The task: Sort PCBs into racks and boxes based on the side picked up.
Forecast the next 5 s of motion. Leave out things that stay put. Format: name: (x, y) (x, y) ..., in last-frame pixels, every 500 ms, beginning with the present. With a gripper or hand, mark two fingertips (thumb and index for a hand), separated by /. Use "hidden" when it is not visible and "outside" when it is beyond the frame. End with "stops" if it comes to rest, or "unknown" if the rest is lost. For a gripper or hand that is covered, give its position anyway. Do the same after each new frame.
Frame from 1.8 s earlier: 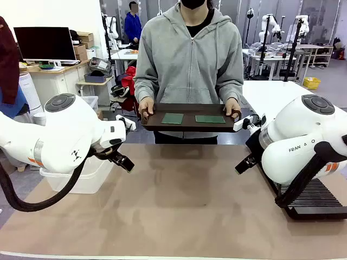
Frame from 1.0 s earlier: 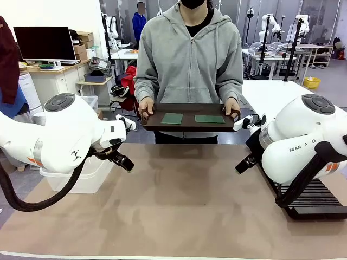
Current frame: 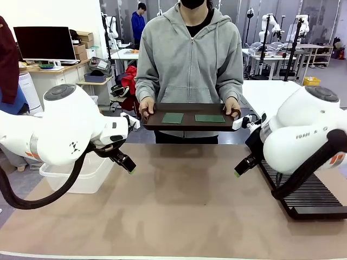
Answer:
robot's left gripper: (132, 173)/(116, 160) (124, 168)/(113, 154) (96, 141)/(89, 127) (87, 124)/(79, 110) (87, 123)/(80, 108) (82, 108)/(79, 94) (76, 96)/(74, 82) (73, 93)/(69, 79) (73, 93)/(69, 79) (71, 96)/(67, 82) (71, 96)/(67, 82)
robot's right gripper: (254, 164)/(237, 175) (264, 157)/(250, 165) (292, 122)/(282, 130) (305, 111)/(295, 120) (307, 109)/(298, 118) (324, 94)/(321, 104) (335, 79)/(333, 90) (336, 73)/(332, 82) (336, 73)/(332, 83) (342, 74)/(338, 83) (342, 73)/(338, 83)

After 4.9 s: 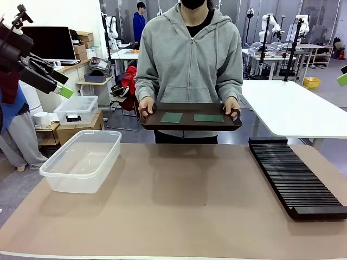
large green PCB: (209, 118) (208, 113) (206, 110) (221, 83) (233, 76) (237, 91) (246, 93) (246, 96) stops
small green PCB: (171, 118) (170, 114) (169, 114) (161, 115) (151, 116) (147, 117) (156, 117) (160, 118) stops
dark brown tray: (190, 116) (190, 113) (188, 114) (178, 115) (168, 116) (163, 117) (174, 117) (178, 118) stops
hand on the left: (151, 113)/(145, 116) (150, 111)/(144, 114) (150, 110)/(143, 114) (143, 110)/(135, 113) (133, 111)/(125, 114) (128, 113)/(120, 115) (137, 112)/(128, 115) (142, 112)/(134, 115) stops
hand on the right: (227, 114)/(234, 116) (212, 106)/(219, 109) (206, 105)/(211, 107) (223, 80)/(219, 85) (233, 73)/(224, 79) (233, 87)/(223, 92) (241, 89)/(230, 95) (241, 92)/(231, 97) stops
robot's right gripper: (342, 74)/(338, 83) (342, 73)/(338, 83) (342, 73)/(338, 83) (342, 73)/(338, 83) (342, 73)/(338, 83) (342, 73)/(338, 83) (342, 74)/(338, 83) (315, 85)/(315, 77) (294, 99)/(292, 79) (291, 102)/(289, 82) (276, 107)/(275, 85)

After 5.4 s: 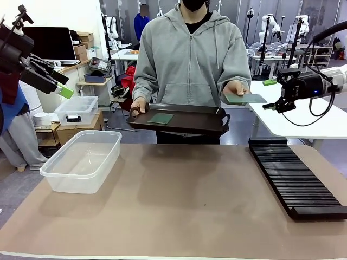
large green PCB: (245, 98) (244, 99) (243, 100) (244, 101) (246, 100) (246, 100) (246, 100) (246, 100) (246, 100) (250, 100) (271, 103)
small green PCB: (161, 119) (160, 119) (160, 120) (159, 121) (159, 121) (159, 121) (156, 121) (152, 122) (155, 122) (158, 118) (167, 118)
dark brown tray: (178, 119) (178, 120) (177, 121) (175, 121) (176, 121) (175, 121) (173, 122) (169, 122) (172, 121) (176, 117) (186, 117)
hand on the left: (144, 113)/(136, 115) (143, 113)/(135, 116) (143, 113)/(134, 116) (142, 114)/(133, 116) (142, 114)/(133, 116) (141, 114)/(133, 116) (139, 115)/(131, 116) (134, 116)/(126, 117) (136, 116)/(128, 118) (139, 112)/(131, 115) (147, 114)/(140, 116)
hand on the right: (241, 95)/(232, 100) (240, 95)/(231, 100) (239, 96)/(230, 101) (240, 97)/(231, 101) (241, 96)/(232, 101) (241, 96)/(232, 101) (243, 91)/(236, 103) (248, 73)/(250, 114) (243, 88)/(246, 120) (216, 115)/(227, 121) (223, 116)/(230, 119)
robot's right gripper: (263, 107)/(263, 84) (255, 101)/(257, 85) (252, 100)/(254, 89) (250, 98)/(250, 98) (253, 97)/(253, 96) (253, 97)/(253, 96) (253, 97)/(253, 96) (253, 97)/(253, 96) (253, 97)/(253, 96) (253, 97)/(253, 96) (278, 97)/(278, 97)

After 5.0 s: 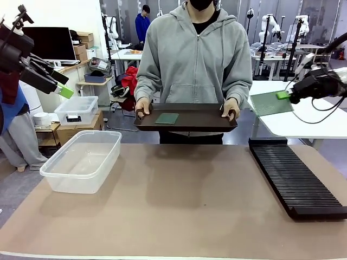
large green PCB: (271, 103) (292, 107) (295, 110) (293, 112) (293, 119) (294, 123) (294, 128) (292, 140) (289, 146) (284, 149) (281, 149)
robot's right gripper: (278, 97)/(278, 97) (300, 101)/(300, 101) (305, 104)/(305, 104) (300, 107)/(300, 107) (301, 114)/(301, 114) (302, 117)/(302, 117) (300, 123)/(300, 123) (299, 134)/(299, 135) (295, 141)/(295, 141) (289, 143)/(290, 143) (286, 143)/(286, 143)

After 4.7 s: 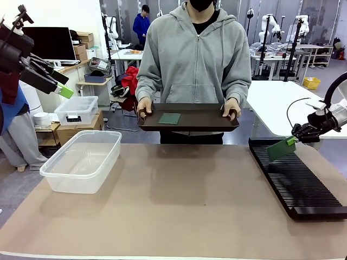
large green PCB: (281, 149) (280, 149) (280, 150) (281, 151) (281, 151) (281, 151) (281, 151) (281, 155) stops
robot's right gripper: (287, 143)/(287, 143) (286, 143)/(286, 144) (286, 145)/(286, 145) (287, 147)/(287, 147) (287, 146)/(287, 146) (287, 146)/(287, 146) (287, 147)/(287, 147) (287, 151)/(290, 154) (285, 149)/(296, 158) (287, 143)/(300, 154) (289, 134)/(304, 147)

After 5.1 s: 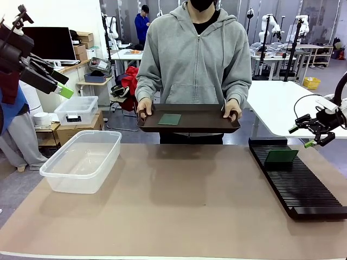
robot's right gripper: (290, 133)/(304, 146) (290, 132)/(304, 146) (290, 132)/(304, 146) (282, 118)/(297, 131) (287, 101)/(296, 111) (291, 96)/(298, 105) (291, 95)/(297, 104) (301, 80)/(302, 85) (316, 82)/(318, 88) (325, 81)/(325, 89) (332, 75)/(329, 84)

